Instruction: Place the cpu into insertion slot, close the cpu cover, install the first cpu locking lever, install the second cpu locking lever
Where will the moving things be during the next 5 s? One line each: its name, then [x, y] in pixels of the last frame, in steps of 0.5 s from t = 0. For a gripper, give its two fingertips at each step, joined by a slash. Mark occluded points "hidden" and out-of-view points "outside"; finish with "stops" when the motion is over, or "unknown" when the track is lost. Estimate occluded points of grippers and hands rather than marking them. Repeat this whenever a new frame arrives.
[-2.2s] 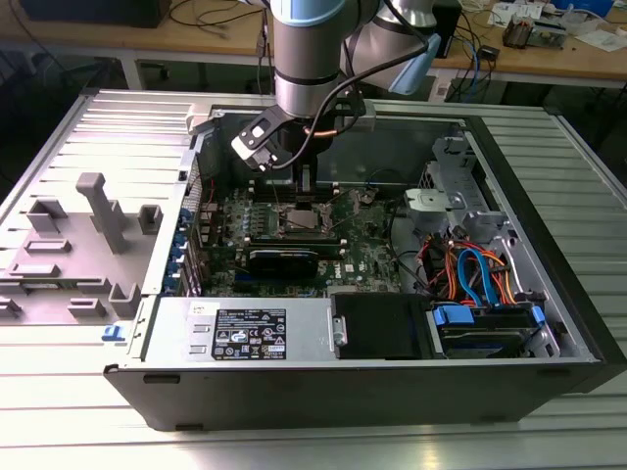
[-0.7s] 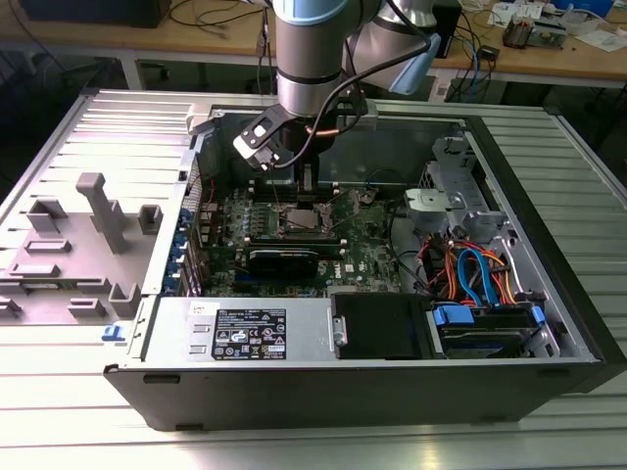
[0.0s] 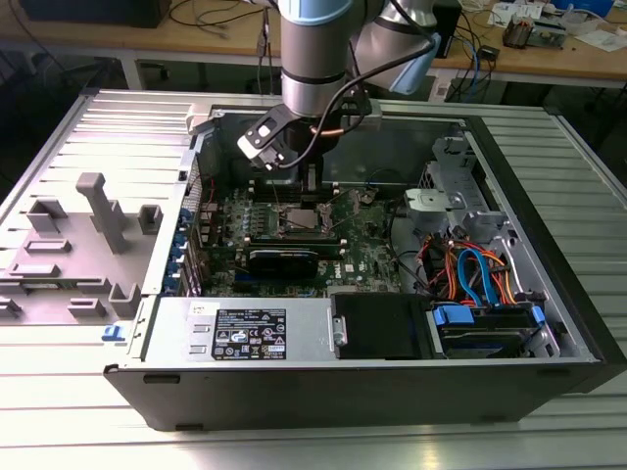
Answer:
gripper: [308, 206]/[308, 206] [309, 201]/[309, 201] [310, 197]/[310, 197] [320, 197]/[320, 197] [324, 195]/[324, 194] [325, 194]/[325, 193] [326, 194]/[326, 193] [327, 194]/[327, 193] [328, 194]/[328, 193] [330, 194]/[330, 193] [337, 194]/[337, 193]

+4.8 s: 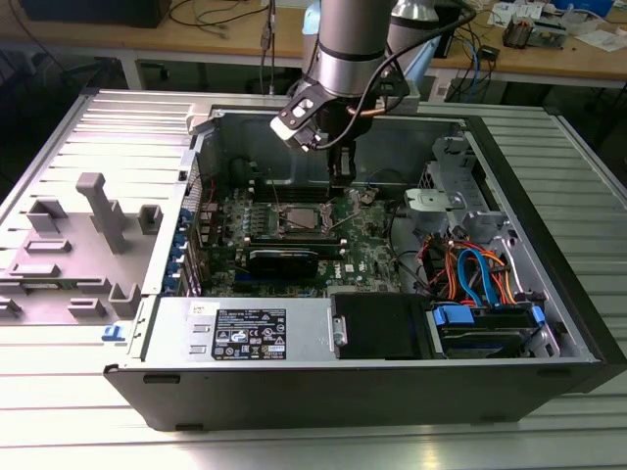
gripper: [334, 194]/[334, 194] [339, 193]/[339, 193] [347, 192]/[347, 192] [356, 193]/[356, 192] [363, 193]/[363, 192] [363, 193]/[363, 192] stops

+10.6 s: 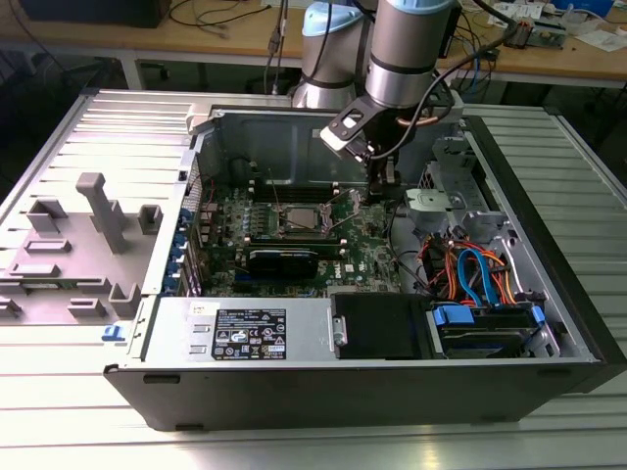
gripper: [372, 201]/[371, 200] [369, 205]/[369, 205] [365, 205]/[365, 205] [365, 205]/[364, 205] [362, 205]/[362, 204] stops

